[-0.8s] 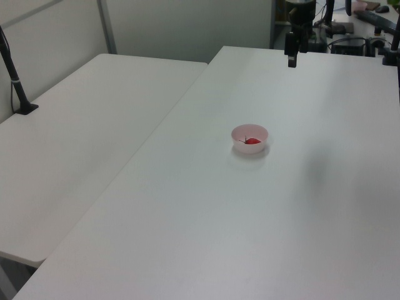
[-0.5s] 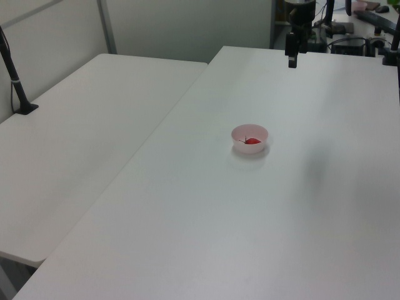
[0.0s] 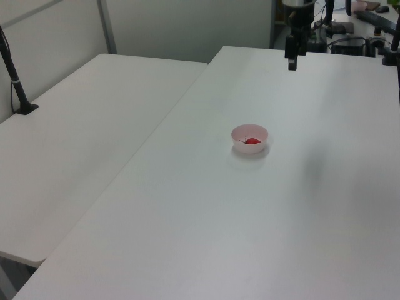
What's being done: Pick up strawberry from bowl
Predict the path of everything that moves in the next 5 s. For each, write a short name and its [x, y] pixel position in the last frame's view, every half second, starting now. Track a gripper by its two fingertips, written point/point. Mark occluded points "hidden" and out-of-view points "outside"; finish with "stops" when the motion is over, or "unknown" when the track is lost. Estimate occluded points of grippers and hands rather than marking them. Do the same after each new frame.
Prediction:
red strawberry: [252, 142] [252, 142] [252, 142] [252, 143] [250, 145] [250, 145] [251, 144] [251, 144] [251, 145] [251, 144] [256, 127]
gripper: [302, 56]/[293, 69] [285, 81]/[277, 94] [267, 115]/[261, 127] [261, 126]/[255, 138] [258, 131]/[252, 142] [254, 124]/[247, 135] [254, 126]/[247, 137] [252, 137]/[246, 149] [253, 144]/[247, 155] [250, 145]/[246, 152] [251, 129]/[247, 135]

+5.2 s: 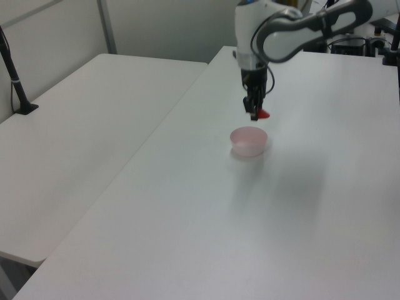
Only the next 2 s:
red strawberry: [261, 114] [280, 90] [284, 102] [286, 105] [287, 105]
gripper: [259, 114]/[255, 120] [279, 88]/[275, 95] [284, 74]/[275, 86] [289, 49]/[278, 61] [298, 40]/[285, 51]

